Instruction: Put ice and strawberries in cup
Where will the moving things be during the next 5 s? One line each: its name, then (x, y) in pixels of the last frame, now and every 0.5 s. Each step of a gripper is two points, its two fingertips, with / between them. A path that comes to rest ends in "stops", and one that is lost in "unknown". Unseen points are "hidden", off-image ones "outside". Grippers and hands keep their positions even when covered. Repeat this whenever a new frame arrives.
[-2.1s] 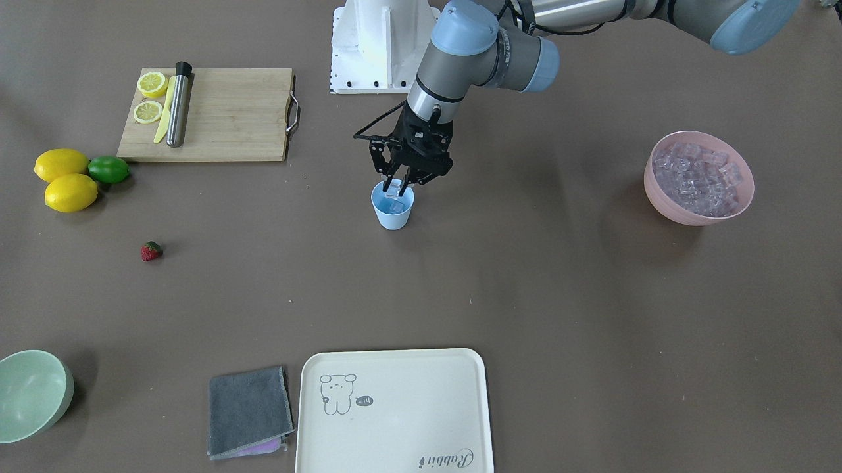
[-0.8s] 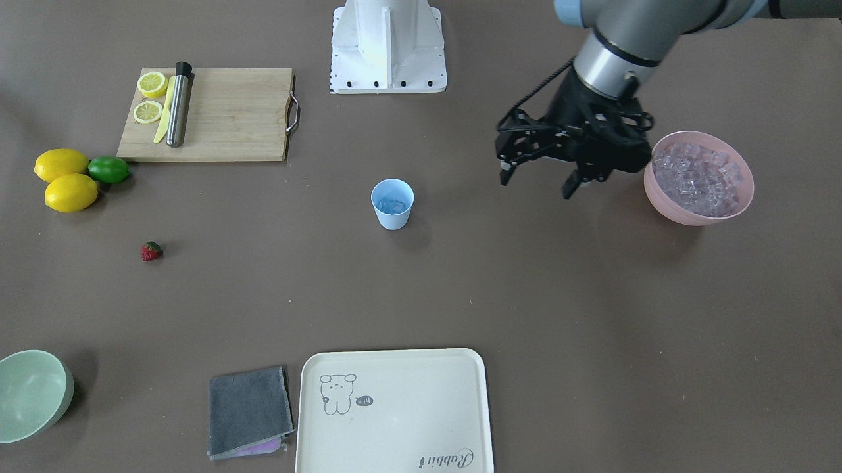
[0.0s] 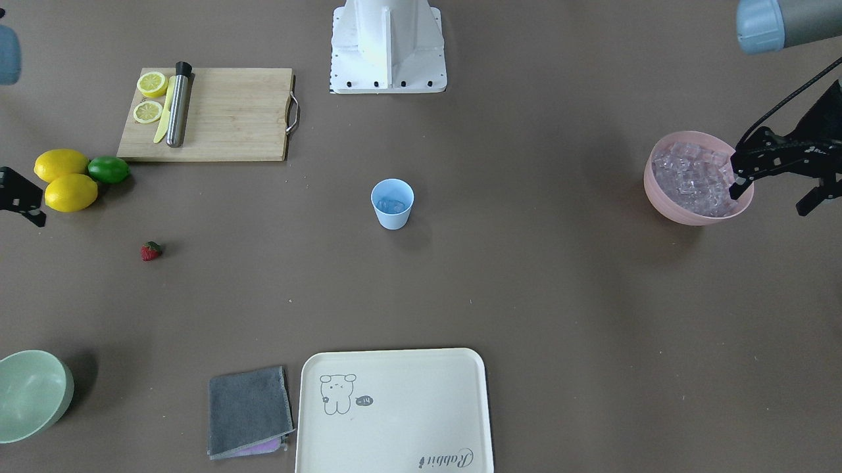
red strawberry: (151, 251) (151, 251) (151, 251) (151, 251) (151, 251) (151, 251) (151, 251) (160, 252) (187, 252) (345, 215) (397, 185)
robot's left gripper: (796, 211)/(733, 196) (827, 210)/(762, 197) (834, 209)/(768, 196) (835, 208)/(769, 195) (835, 208)/(769, 195) (834, 208)/(768, 195) (834, 208)/(768, 195) (835, 208)/(768, 195) outside/(780, 193) outside/(808, 184) outside/(832, 181)
robot's right gripper: (33, 222)/outside (134, 234)/(78, 246) (155, 249)/(103, 262) (171, 244)/(121, 257) (173, 244)/(126, 256) (169, 250)/(129, 259) (167, 252)/(139, 259) (158, 255)/(141, 259) (194, 255)/(176, 261) (356, 219)/(339, 225) (417, 184)/(401, 190)

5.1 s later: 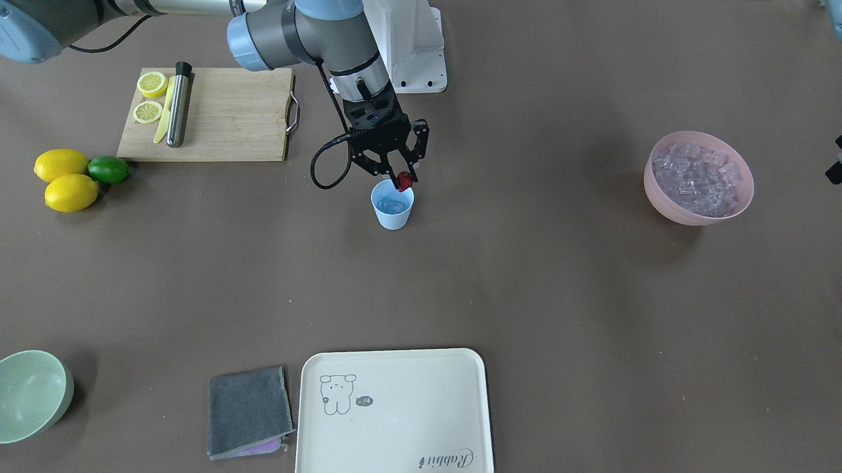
red strawberry: (405, 180) (401, 183) (395, 191) (388, 204) stops
robot's left gripper: outside/(834, 179) outside/(838, 173) outside/(838, 171) outside/(839, 172) outside/(838, 172) outside/(838, 176) outside outside outside outside outside
robot's right gripper: (418, 183)/(402, 188) (410, 186)/(394, 192) (401, 190)/(383, 196) (408, 183)/(362, 198) (364, 213)/(309, 228) (189, 252)/(122, 262) outside outside outside outside outside

